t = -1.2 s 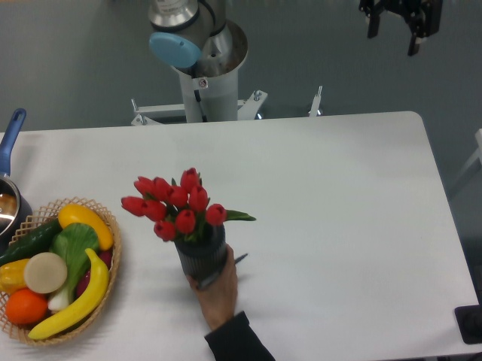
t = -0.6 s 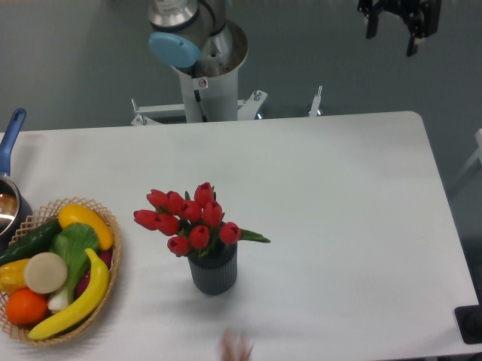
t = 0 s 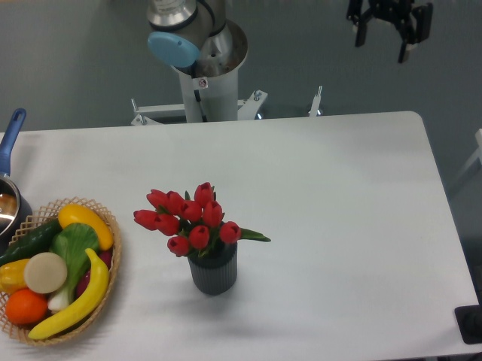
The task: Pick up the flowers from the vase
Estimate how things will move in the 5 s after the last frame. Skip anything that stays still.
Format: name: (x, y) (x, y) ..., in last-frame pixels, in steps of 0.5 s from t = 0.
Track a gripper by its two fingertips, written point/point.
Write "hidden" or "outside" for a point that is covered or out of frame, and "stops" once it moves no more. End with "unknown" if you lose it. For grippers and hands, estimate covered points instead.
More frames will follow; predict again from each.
gripper: (400, 61)/(361, 46) (376, 82)/(331, 70) (341, 133)/(295, 121) (296, 169)/(255, 148) (257, 211)/(224, 183) (238, 223)/(206, 192) (228, 236)/(198, 202) (223, 247)/(193, 213) (214, 254)/(186, 217) (207, 252)/(186, 225) (205, 247)/(190, 228)

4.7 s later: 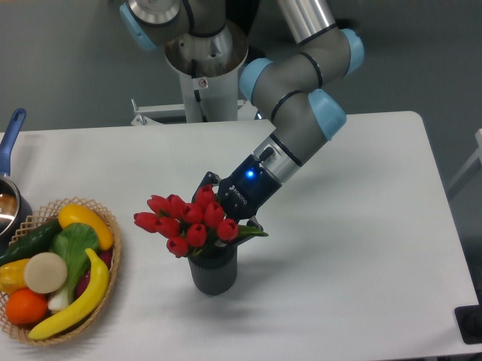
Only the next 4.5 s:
red tulip bouquet: (196, 227) (198, 221) (201, 211) (198, 192) (190, 167) (188, 142) (235, 121) (324, 116) (385, 126) (396, 144)
gripper: (206, 250)/(188, 227) (206, 246)/(191, 228) (209, 236)/(192, 218) (210, 225)/(191, 207) (200, 207)/(180, 188) (190, 180)/(166, 159) (215, 156)/(187, 136) (338, 153)/(307, 143) (402, 150)/(372, 145) (416, 160)/(392, 156)

